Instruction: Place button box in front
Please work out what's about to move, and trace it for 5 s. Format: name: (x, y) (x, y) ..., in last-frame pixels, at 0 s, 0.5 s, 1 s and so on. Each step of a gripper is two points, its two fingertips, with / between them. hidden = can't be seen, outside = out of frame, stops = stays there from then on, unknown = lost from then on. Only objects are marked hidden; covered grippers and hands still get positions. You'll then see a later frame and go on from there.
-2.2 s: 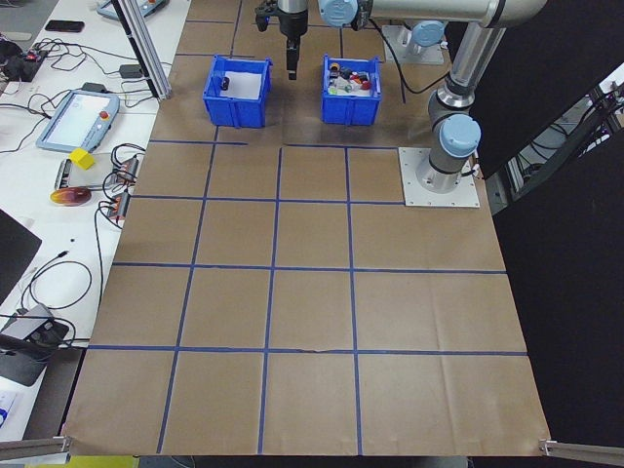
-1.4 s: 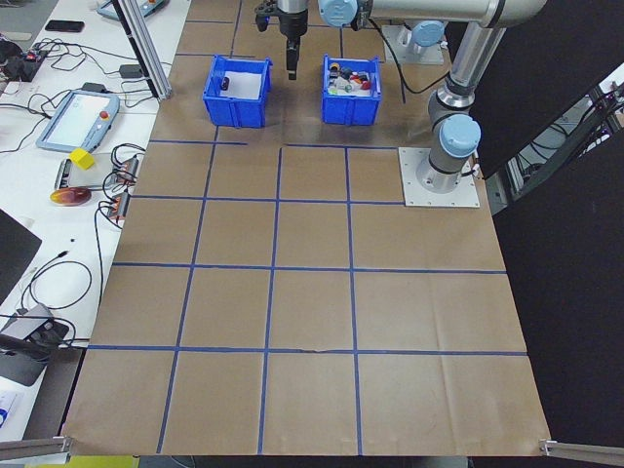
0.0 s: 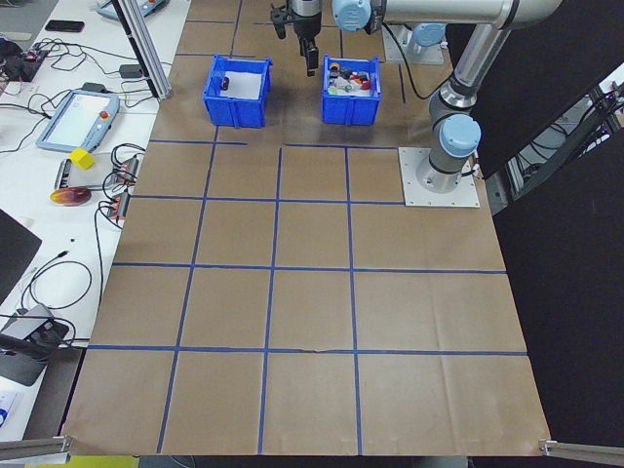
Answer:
blue bin of colorful buttons: (350, 91) (350, 91) (350, 91) (350, 91) (350, 91) (350, 91) (350, 91) (337, 88) (320, 86) (293, 86) (267, 86)
blue bin with white liner: (237, 92) (237, 92) (237, 92) (237, 92) (236, 90) (235, 86) (233, 82) (231, 49) (233, 15) (258, 8) (281, 3)
robot's left gripper: (311, 75)/(304, 57) (353, 77)/(336, 62) (386, 74)/(363, 67) (391, 77)/(368, 72) (388, 83)/(366, 79) (386, 88)/(365, 86) (372, 90)/(372, 90) (366, 87)/(366, 87) (348, 85)/(348, 85) (320, 87)/(320, 87) (294, 87)/(294, 87)
robot's right gripper: outside (283, 4)/outside (277, 26)/(254, 19) (277, 59)/(253, 56) (280, 85)/(259, 85) (270, 91)/(267, 91) (261, 78)/(260, 78) (249, 41)/(248, 41) (255, 8)/(254, 8) outside outside

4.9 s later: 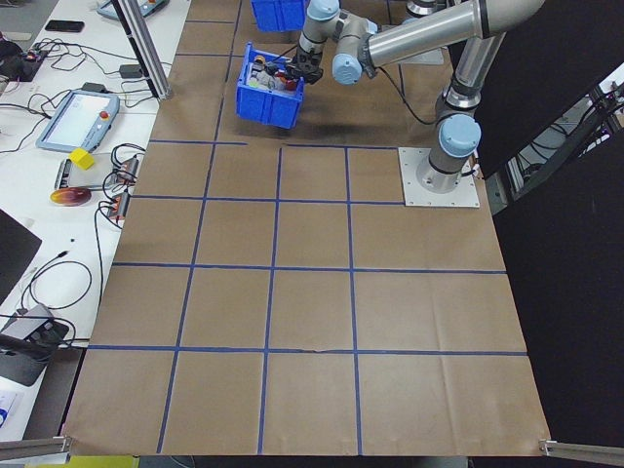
blue bin of colorful buttons: (270, 87) (253, 82) (249, 84) (248, 86) stops
blue bin with white liner: (279, 3) (289, 4) (295, 5) (299, 5) (304, 7) (311, 16) (318, 26) (324, 36) (331, 46) (328, 63) (326, 73)
robot's left gripper: (298, 87)/(298, 87) (280, 83)/(280, 83) (273, 78)/(273, 78) (279, 80)/(266, 77) (282, 79)/(259, 74) (288, 75)/(267, 65) (296, 74)/(283, 58) (302, 78)/(300, 59) (300, 83)/(302, 64) (297, 80)/(296, 60) (291, 81)/(291, 62)
robot's right gripper: outside outside (316, 1)/(315, 1) (316, 1)/(315, 1) (324, 2)/(322, 2) (336, 9)/(335, 9) (343, 19)/(342, 19) (350, 30)/(348, 30) (354, 37)/(352, 37) (350, 53)/(349, 53) (350, 68)/(345, 67)

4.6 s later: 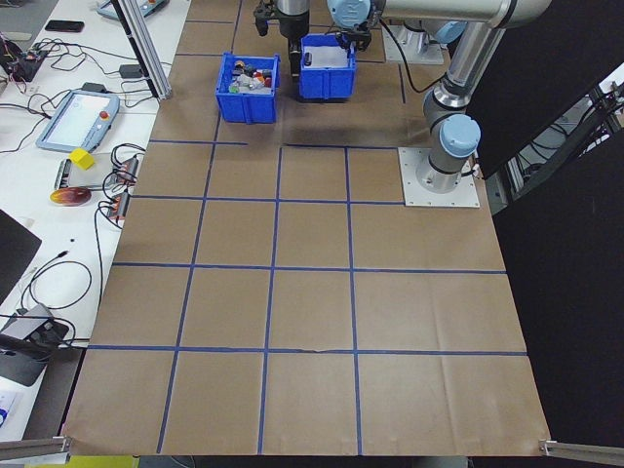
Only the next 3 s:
blue bin with white liner: (327, 67) (326, 75) stops
robot's right gripper: (349, 59)/(348, 58) (356, 68)/(340, 66) (359, 66)/(337, 64) (358, 52)/(335, 47) (334, 29)/(312, 19) (312, 4)/outside outside

